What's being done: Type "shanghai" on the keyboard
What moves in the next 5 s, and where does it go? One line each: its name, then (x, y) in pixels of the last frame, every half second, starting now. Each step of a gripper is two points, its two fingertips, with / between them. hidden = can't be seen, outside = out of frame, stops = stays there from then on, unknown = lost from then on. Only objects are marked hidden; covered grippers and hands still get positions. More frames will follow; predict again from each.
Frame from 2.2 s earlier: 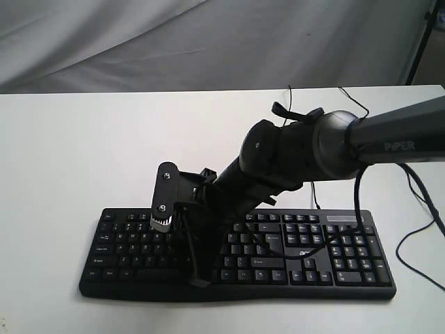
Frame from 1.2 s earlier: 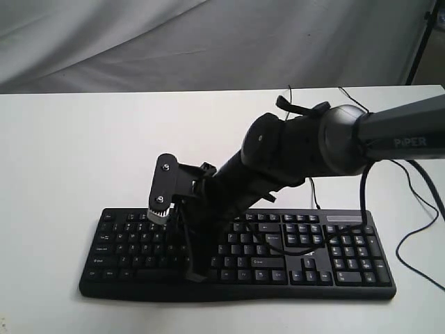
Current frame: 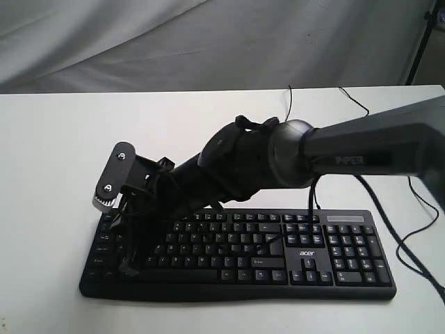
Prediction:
robot's right gripper: (116, 230)/(116, 230) (113, 238)/(113, 238) (116, 244)/(116, 244) (116, 244)/(116, 244) (115, 247)/(115, 247) (116, 249)/(116, 249) (114, 242)/(114, 242) (119, 232)/(119, 232) (163, 232)/(163, 232) (199, 229)/(199, 229) (198, 231)/(198, 231)

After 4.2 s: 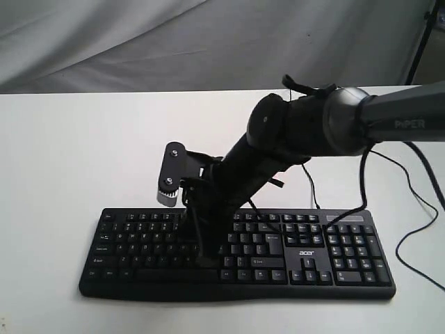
robot's right gripper: (182, 235)/(182, 235) (199, 227)/(199, 227) (200, 237)/(200, 237) (200, 234)/(200, 234) (200, 234)/(200, 234) (201, 236)/(201, 236) (200, 237)/(200, 237) (200, 237)/(200, 237) (201, 241)/(201, 241) (196, 216)/(196, 216) (184, 169)/(184, 169)

